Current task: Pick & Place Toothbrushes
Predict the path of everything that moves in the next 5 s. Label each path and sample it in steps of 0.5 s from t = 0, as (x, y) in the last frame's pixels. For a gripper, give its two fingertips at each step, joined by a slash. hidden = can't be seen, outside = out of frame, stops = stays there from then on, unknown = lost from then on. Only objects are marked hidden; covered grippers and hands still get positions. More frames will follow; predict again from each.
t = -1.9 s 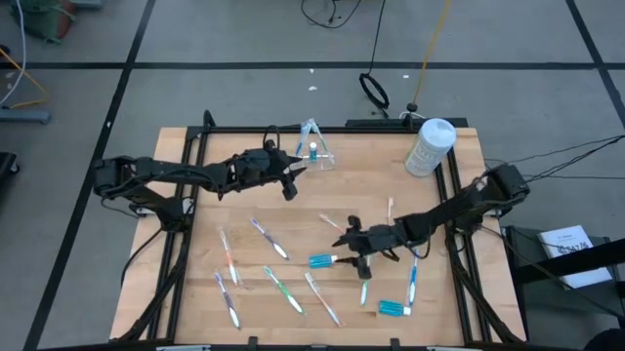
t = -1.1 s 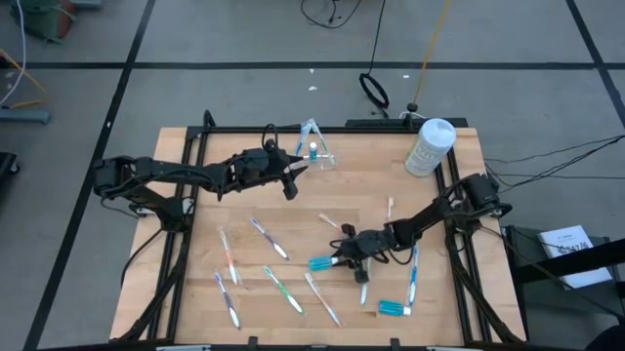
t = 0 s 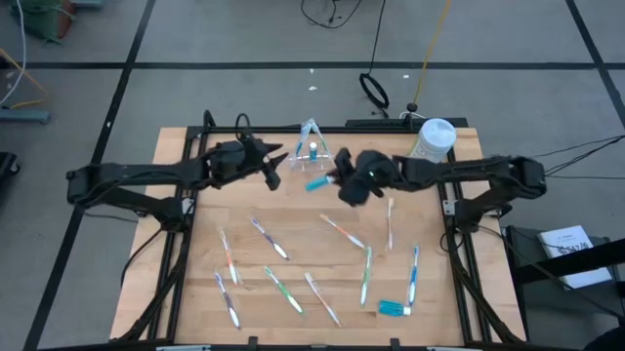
small blue mouthwash bottle: (318, 182) (317, 166) (316, 149) (315, 144) (315, 144) (314, 143) (314, 143) (314, 143) (313, 144) (309, 152) (309, 169)
clear plastic toothbrush holder: (313, 160) (313, 157) (312, 155) (312, 154) (312, 154) (313, 155) (313, 155) (313, 155) (312, 155) (308, 158) (312, 173)
small blue mouthwash bottle: (312, 152) (313, 152) (314, 152) (316, 153) (316, 153) (316, 153) (316, 153) (316, 153) (316, 153) (316, 157) (317, 172)
blue and white toothbrush: (302, 142) (303, 139) (304, 135) (305, 134) (305, 135) (305, 135) (305, 135) (305, 135) (305, 137) (302, 151) (306, 168)
green and white toothbrush: (322, 141) (323, 139) (323, 136) (324, 135) (324, 136) (325, 136) (325, 137) (325, 137) (323, 139) (317, 154) (320, 169)
robot's left gripper: (282, 145)/(288, 153) (280, 154)/(286, 161) (280, 156)/(285, 163) (280, 156)/(285, 163) (280, 156)/(285, 163) (281, 159)/(286, 166) (304, 164)/(307, 173) (301, 150)/(302, 158) (297, 151)/(297, 155) (299, 161)/(299, 161) (298, 176)/(297, 176)
robot's right gripper: (329, 179)/(327, 175) (322, 153)/(319, 151) (320, 140)/(316, 138) (329, 136)/(326, 135) (326, 140)/(320, 137) (325, 149)/(323, 141) (347, 180)/(348, 173) (355, 189)/(356, 183) stops

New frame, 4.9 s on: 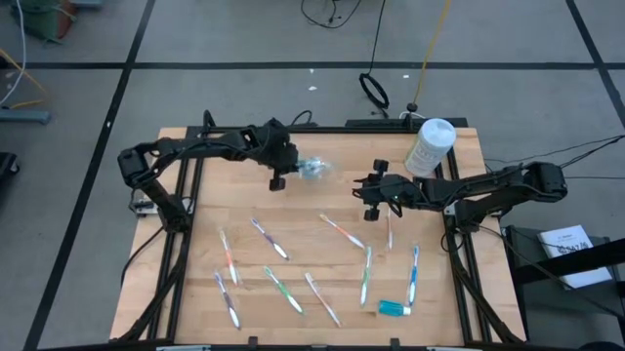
small blue mouthwash bottle: (309, 166) (312, 180) (312, 184) (312, 187) stops
clear plastic toothbrush holder: (311, 170) (316, 184) (316, 188) stops
small blue mouthwash bottle: (316, 170) (319, 183) (319, 187) stops
blue and white toothbrush: (305, 166) (310, 179) stops
green and white toothbrush: (319, 167) (324, 180) (325, 184) stops
pink and white toothbrush: (390, 223) (390, 223) (390, 223) (390, 223) (390, 223) (390, 223) (390, 223) (390, 223) (386, 214) (365, 182) (337, 157)
robot's left gripper: (297, 171)/(297, 171) (301, 187)/(301, 187) (301, 187)/(301, 188) (299, 182)/(299, 183) (283, 170)/(283, 173) (273, 154)/(273, 164) (273, 161)/(273, 169) (277, 167)/(276, 175) (279, 172)/(279, 180) (282, 176)/(281, 184) (285, 173)/(284, 181)
robot's right gripper: (352, 187)/(353, 181) (352, 187)/(353, 181) (352, 187)/(353, 181) (351, 187)/(353, 181) (341, 192)/(343, 185) (353, 189)/(359, 179) (379, 207)/(386, 203) (387, 205)/(395, 203) (386, 202)/(389, 201) (361, 176)/(361, 176) (332, 151)/(333, 150)

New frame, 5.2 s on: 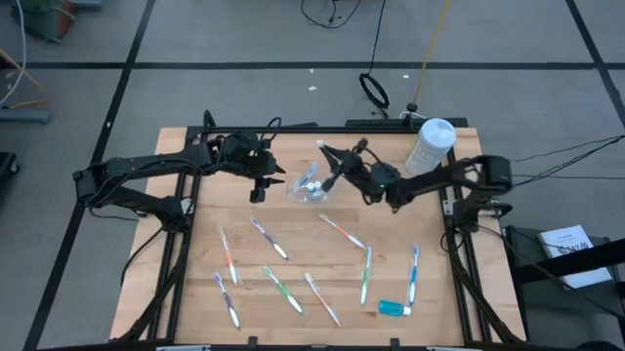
green and white toothbrush: (323, 186) (322, 186) (322, 186) (321, 186) (321, 186) (321, 186) (321, 186) (322, 182) (325, 179) (327, 176) (326, 173)
pink and white toothbrush: (322, 152) (318, 160) (326, 167) (330, 170) stops
robot's left gripper: (285, 173)/(284, 181) (282, 176)/(281, 185) (280, 184)/(279, 192) (282, 193)/(280, 202) (290, 191)/(289, 200) (295, 184)/(295, 193) stops
robot's right gripper: (321, 147)/(322, 146) (316, 154)/(317, 153) (327, 161)/(329, 160) (331, 164)/(336, 161) (324, 192)/(328, 182) (315, 192)/(319, 180) (317, 187)/(318, 184) (319, 177)/(319, 177) (328, 165)/(328, 164) (330, 166)/(330, 165) (331, 161)/(337, 157)

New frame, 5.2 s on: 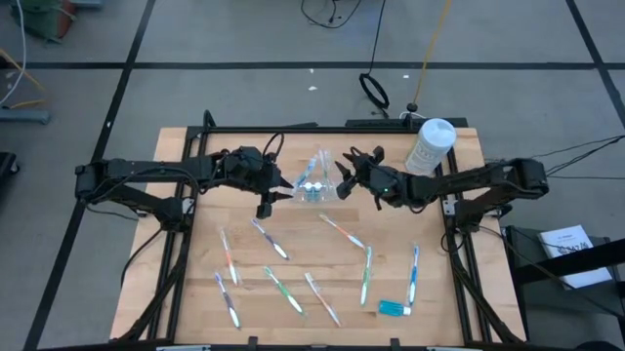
orange and white toothbrush: (228, 257) (228, 257) (228, 257) (228, 257) (228, 257) (228, 256) (227, 253) (224, 246) hidden (284, 177) (293, 149)
robot's left gripper: (293, 188)/(292, 197) (279, 214)/(280, 222) (241, 225)/(246, 230) (228, 251)/(234, 255) (225, 250)/(232, 253) (217, 246)/(225, 247) (221, 240)/(228, 242) (230, 235)/(231, 235) (251, 198)/(252, 199) (284, 174)/(284, 174) (293, 140)/(293, 140)
robot's right gripper: (335, 161)/(342, 155) (343, 177)/(348, 169) (344, 175)/(349, 166) (343, 166)/(348, 158) stops

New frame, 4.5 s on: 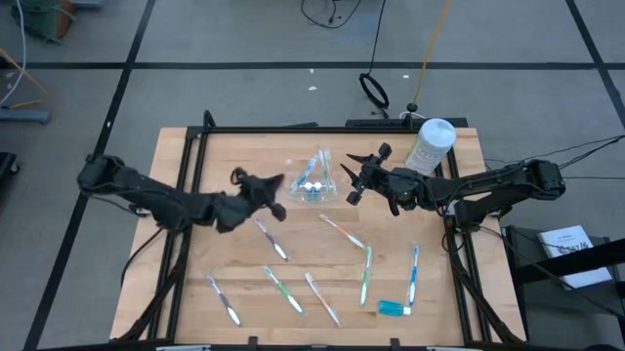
orange and white toothbrush: (284, 177) (293, 149) (298, 167) (296, 173) stops
blue and white toothbrush: (413, 277) (413, 277) (413, 277) (413, 277) (413, 277) (413, 277) (413, 277) (413, 277) (411, 275) (400, 263) (381, 229)
robot's left gripper: (284, 174)/(284, 174) (293, 140)/(293, 140) (297, 161)/(297, 161) (294, 169)/(295, 170) (294, 171)/(296, 174) (289, 166)/(295, 173) (286, 159)/(292, 167) (283, 154)/(289, 161) stops
robot's right gripper: (342, 162)/(347, 155) (342, 164)/(347, 156) (342, 165)/(347, 157) (342, 165)/(348, 158) (344, 169)/(349, 161) (343, 206)/(345, 199) (377, 242)/(381, 238) (404, 273)/(409, 271) (414, 266)/(420, 265) (406, 261)/(407, 261) (381, 215)/(381, 215)

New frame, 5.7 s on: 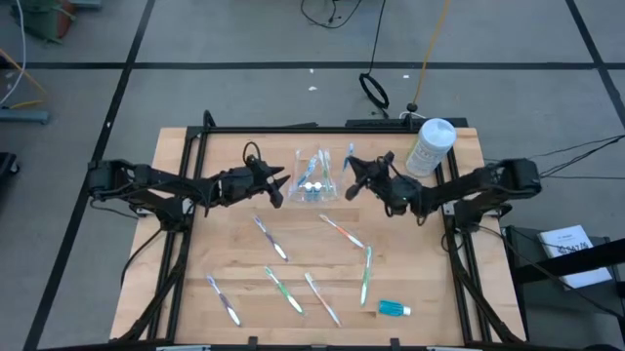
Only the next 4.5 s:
blue and white toothbrush: (347, 160) (340, 168) (339, 175) (334, 187) stops
robot's left gripper: (285, 168)/(290, 176) (285, 171)/(290, 179) (288, 178)/(293, 186) (298, 207)/(298, 218) (293, 203)/(295, 211) (270, 236)/(276, 239) (252, 221)/(260, 222) (256, 218)/(264, 219) (261, 211)/(264, 212) (279, 204)/(280, 204)
robot's right gripper: (348, 157)/(348, 157) (343, 155)/(343, 155) (340, 173)/(340, 173) (334, 189)/(334, 189) (335, 186)/(337, 181) (334, 190)/(338, 180) stops

